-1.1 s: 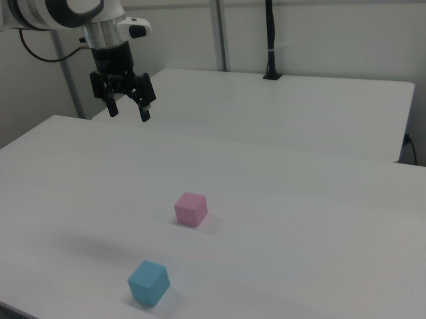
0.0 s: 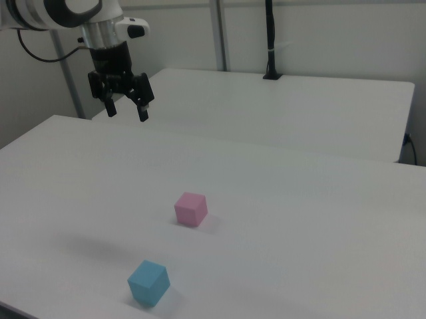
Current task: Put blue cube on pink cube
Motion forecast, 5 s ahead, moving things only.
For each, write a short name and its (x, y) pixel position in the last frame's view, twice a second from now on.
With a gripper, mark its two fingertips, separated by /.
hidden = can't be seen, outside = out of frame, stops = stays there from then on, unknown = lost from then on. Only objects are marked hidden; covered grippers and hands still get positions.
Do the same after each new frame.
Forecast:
blue cube: (149, 283) (149, 283) (149, 283) (149, 283) (149, 283) (149, 283) (149, 283) (149, 282) (146, 274) (144, 267) (128, 214)
gripper: (144, 121)/(115, 117) (144, 124)/(114, 119) (130, 128)/(101, 124) (90, 159)/(57, 153) (141, 227)/(107, 221) (155, 274)/(123, 265) (165, 284)/(132, 275) (164, 291)/(136, 283) (161, 291)/(141, 286) (157, 279)/(136, 274) (138, 214)/(115, 211)

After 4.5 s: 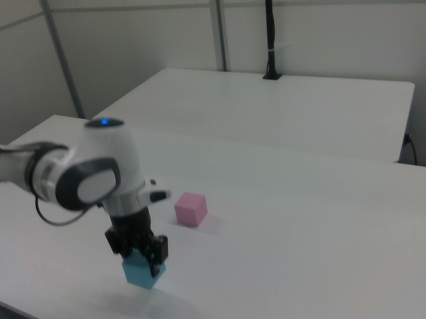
blue cube: (144, 266) (128, 212) (121, 163) (155, 139) (167, 148) (176, 161) (182, 176) (188, 191) stops
gripper: (156, 277)/(136, 272) (137, 211)/(114, 208) (129, 172)/(107, 170) (167, 146)/(148, 144) (180, 154)/(162, 152) (189, 173)/(172, 170) (197, 188)/(179, 185) (198, 198)/(180, 195) (202, 198)/(174, 194) (201, 185)/(173, 181) (187, 156)/(157, 152)

